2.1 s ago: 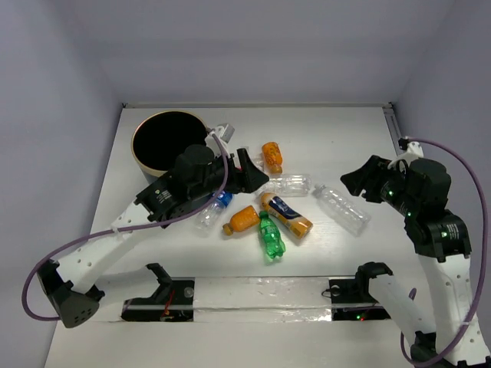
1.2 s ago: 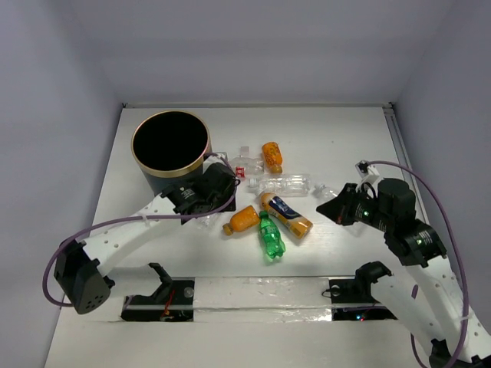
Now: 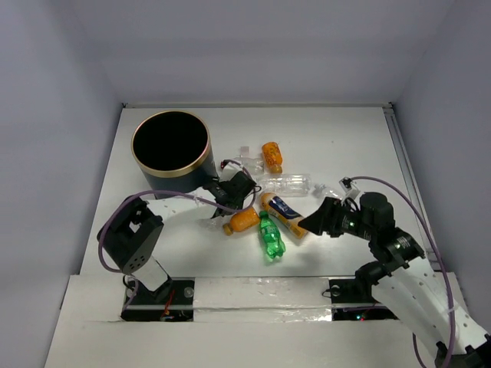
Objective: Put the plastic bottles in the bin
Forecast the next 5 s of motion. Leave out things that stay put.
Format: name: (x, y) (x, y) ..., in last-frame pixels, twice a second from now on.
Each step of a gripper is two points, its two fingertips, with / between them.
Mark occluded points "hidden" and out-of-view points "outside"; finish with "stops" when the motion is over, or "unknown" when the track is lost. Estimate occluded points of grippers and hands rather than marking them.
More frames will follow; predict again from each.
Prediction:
clear bottle with blue label: (218, 207) (226, 206) (223, 161) (196, 123) (170, 125) hidden (175, 166) stops
green bottle: (271, 237) (270, 237) (270, 236) (271, 235) (270, 229) (269, 213) (228, 140) (194, 129) (185, 152) stops
small orange bottle: (242, 221) (249, 227) (245, 229) (241, 231) (241, 231) (245, 228) (245, 228) (245, 229) (243, 231) stops
robot's left gripper: (211, 199)/(230, 202) (219, 203)/(230, 205) (231, 172)/(246, 172) (172, 112)/(188, 106) (158, 132)/(182, 123) (185, 150)/(193, 148) (216, 216)/(221, 214) (218, 240)/(233, 232) (222, 241)/(243, 233) (224, 239)/(247, 231) (225, 233)/(249, 226)
robot's right gripper: (298, 223)/(309, 224) (284, 233)/(299, 232) (269, 237)/(289, 234) (265, 242)/(286, 238) (262, 242)/(282, 238) (266, 231)/(278, 229) (226, 145)/(240, 141) (168, 133)/(185, 130) (206, 139)/(211, 138) (268, 210)/(290, 204) (277, 211)/(299, 205)

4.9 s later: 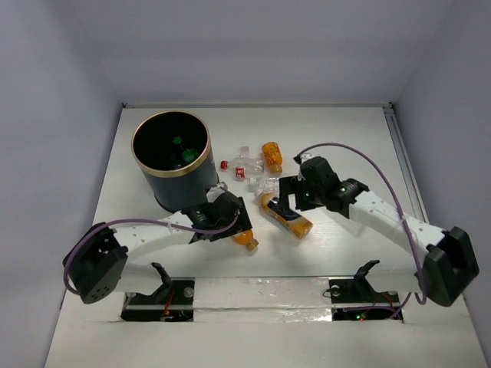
small orange bottle: (242, 234) (243, 226) (221, 181) (179, 148) (163, 164) hidden hidden hidden hidden hidden hidden
tall orange bottle with navy label: (285, 214) (283, 216) (280, 216) (260, 182) (219, 116) (175, 144) (171, 151) stops
clear unlabelled bottle: (343, 209) (343, 209) (343, 209) (343, 209) (343, 209) (343, 209) (343, 209) (343, 209) (343, 209) (343, 209) (337, 218)
robot's left gripper: (225, 233)/(250, 225) (228, 234)/(248, 229) (216, 170)/(238, 165) (149, 125)/(173, 116) (139, 117)/(171, 103) (137, 105)/(161, 94) (186, 109)/(196, 106) (279, 160)/(281, 160) (276, 162)/(292, 171) (271, 162)/(289, 172) (276, 156)/(295, 173)
robot's right gripper: (278, 208)/(301, 203) (271, 220)/(291, 213) (271, 226)/(283, 221) (263, 195)/(275, 190) (218, 120)/(228, 119) (156, 108)/(174, 110) (217, 122)/(221, 122) (347, 156)/(347, 156) (331, 183)/(354, 190) (325, 193)/(349, 198) (324, 203)/(344, 208)

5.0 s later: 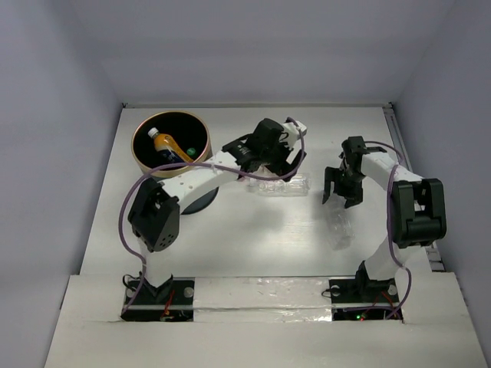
clear unlabelled bottle: (281, 185) (281, 185) (282, 188) (282, 195) (285, 166) (186, 115) (152, 123) (153, 148) (155, 156) stops
clear unlabelled bottle: (338, 218) (335, 222) (335, 220) (344, 205) (345, 186) (322, 173) (243, 131) (203, 109) (178, 131) (172, 140) (172, 141)
robot's left gripper: (276, 156)/(295, 173) (284, 168)/(298, 187) (292, 177)/(304, 194) (292, 188)/(299, 196) (288, 155)/(298, 163) (182, 96)/(197, 95) (140, 111)/(152, 105) (130, 122)/(157, 106) (116, 102)/(143, 87) (140, 98)/(151, 93) (248, 116)/(249, 116)
robot's right gripper: (324, 203)/(344, 208) (326, 206)/(340, 211) (328, 202)/(343, 207) (339, 192)/(354, 198) (339, 173)/(353, 178) (315, 160)/(327, 162) (235, 117)/(247, 117) (193, 83)/(206, 85) (167, 127)/(186, 123) (181, 118)/(204, 111) (305, 131)/(305, 131)

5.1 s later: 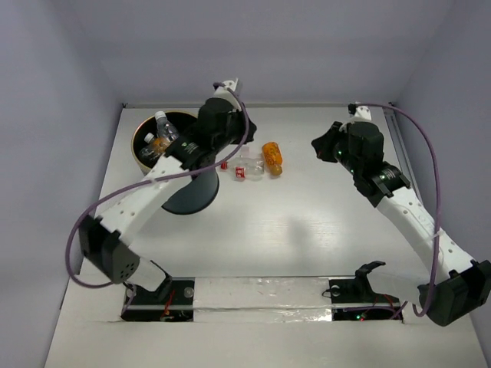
clear bottle with red cap: (244, 166) (244, 166) (244, 166) (244, 166) (244, 166) (244, 166) (242, 166) hidden (235, 123) (157, 100) (182, 110)
robot's left gripper: (254, 127)/(256, 127) (266, 151)/(272, 148) (252, 165)/(267, 146) (252, 177)/(266, 156) (251, 177)/(264, 157) (247, 172)/(256, 156) (249, 175)/(257, 163) (258, 173)/(268, 162) (238, 134)/(252, 123) (166, 120)/(178, 107) (188, 130)/(201, 121)
robot's right gripper: (313, 141)/(313, 141) (314, 157)/(314, 157) (309, 181)/(311, 181) (305, 197)/(307, 197) (305, 204)/(307, 204) (302, 204)/(309, 204) (296, 168)/(310, 170) (282, 149)/(302, 153) (274, 155)/(293, 158) (263, 163)/(278, 165) (266, 165)/(279, 167)

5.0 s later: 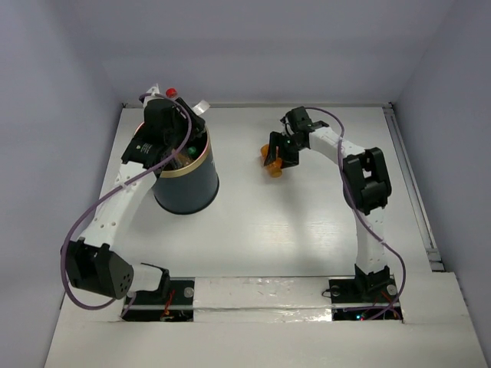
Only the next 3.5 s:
clear bottle with red cap: (184, 111) (180, 122) (185, 143) (186, 147) (186, 149) stops
small orange patterned bottle: (272, 160) (269, 125) (220, 118) (187, 130) (185, 138) (194, 145) stops
robot's left gripper: (188, 130)/(201, 121) (179, 143)/(197, 130) (172, 134)/(195, 115) (149, 108)/(173, 88) (153, 119)/(179, 101) (143, 111)/(171, 93) (134, 123)/(163, 107) (136, 156)/(161, 143)
robot's right gripper: (266, 165)/(279, 167) (261, 131)/(275, 133) (213, 124)/(227, 123) (175, 134)/(190, 134) (174, 139)/(199, 136) (183, 125)/(209, 122) (269, 137)/(269, 137) (351, 164)/(373, 171)

